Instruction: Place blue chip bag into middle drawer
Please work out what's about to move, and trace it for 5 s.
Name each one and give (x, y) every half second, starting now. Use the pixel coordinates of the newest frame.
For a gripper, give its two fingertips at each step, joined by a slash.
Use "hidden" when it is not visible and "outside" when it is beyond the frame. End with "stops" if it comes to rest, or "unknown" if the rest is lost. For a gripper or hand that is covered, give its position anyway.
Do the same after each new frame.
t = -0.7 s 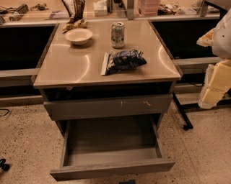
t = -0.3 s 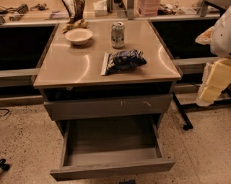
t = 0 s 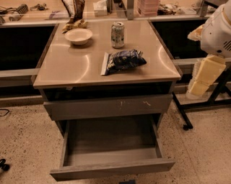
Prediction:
blue chip bag: (123, 62) (123, 62) (123, 62) (123, 62) (123, 62) (123, 62) (122, 63) (121, 66) (124, 69) (128, 74) (130, 83)
robot gripper with yellow fingers: (191, 96)/(188, 37) (168, 84)/(169, 30) (153, 72)/(156, 26) (142, 71)/(149, 27) (137, 70)/(144, 31) (134, 70)/(140, 37) (133, 66)/(136, 45) (132, 62)/(134, 54) (135, 64)/(137, 56) (140, 68)/(141, 61) (142, 75)/(143, 67)

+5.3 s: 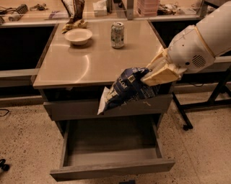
blue chip bag: (129, 88) (130, 110) (132, 135) (132, 139) (131, 144) (123, 140) (118, 140) (116, 143) (113, 143) (114, 143) (115, 144)
robot gripper with yellow fingers: (141, 80)/(142, 72) (142, 102)/(143, 94) (146, 130)/(147, 124) (145, 136)/(146, 130) (143, 142)/(144, 135) (133, 138)/(134, 132) (127, 138)/(128, 132) (124, 140)/(124, 135) (119, 139)/(120, 133) (120, 141)/(121, 132) (123, 146)/(122, 126)

